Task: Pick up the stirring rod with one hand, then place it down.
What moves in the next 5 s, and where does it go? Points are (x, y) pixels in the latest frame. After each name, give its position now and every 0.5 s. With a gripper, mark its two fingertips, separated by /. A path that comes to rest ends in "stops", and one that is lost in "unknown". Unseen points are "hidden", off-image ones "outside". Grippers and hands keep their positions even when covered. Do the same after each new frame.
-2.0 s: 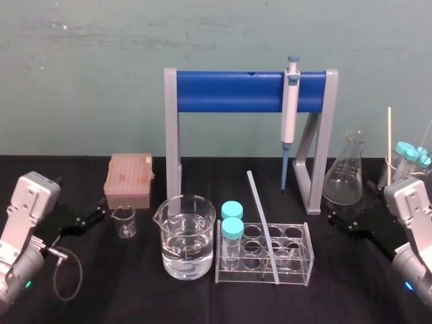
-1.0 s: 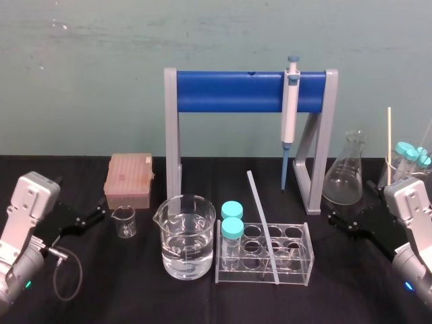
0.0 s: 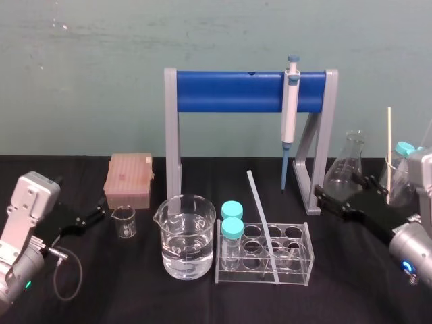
white stirring rod: (263, 227) (263, 227) (263, 227) (263, 227) (263, 227) (264, 228) (264, 227) (265, 217) (279, 195) (301, 138) (303, 133)
robot's right gripper: (313, 184)/(347, 172) (258, 179)/(287, 163) (235, 194)/(264, 180) (233, 197)/(263, 182) (236, 194)/(259, 183) (244, 191)/(253, 186) (249, 190)/(251, 189) (252, 180)/(254, 178) (268, 164)/(271, 162) (300, 98)/(304, 96) (303, 93)/(306, 91)

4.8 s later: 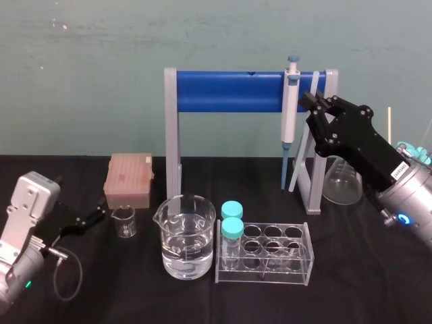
white stirring rod: (304, 132) (303, 134) (301, 136) (298, 139) (295, 143) (294, 146) (293, 149) (291, 155) (284, 175) (277, 196) (274, 208)
robot's right gripper: (303, 92)/(306, 90) (302, 96)/(305, 94) (300, 98)/(303, 96) (296, 100)/(299, 98) (292, 105)/(295, 103) (291, 105)/(294, 103) (290, 108)/(293, 106) (286, 115)/(289, 113) (276, 145)/(279, 143) (270, 160)/(272, 158) (264, 177)/(267, 175)

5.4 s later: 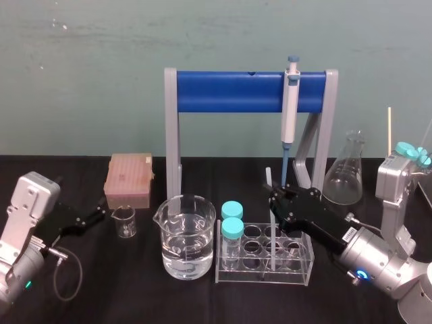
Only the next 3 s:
white stirring rod: (272, 219) (270, 220) (266, 222) (263, 228) stops
robot's right gripper: (262, 185)/(264, 183) (259, 187)/(262, 185) (255, 188)/(263, 182) (248, 193)/(268, 176) (269, 173)/(299, 156) (339, 177)/(378, 173) (339, 176)/(378, 172)

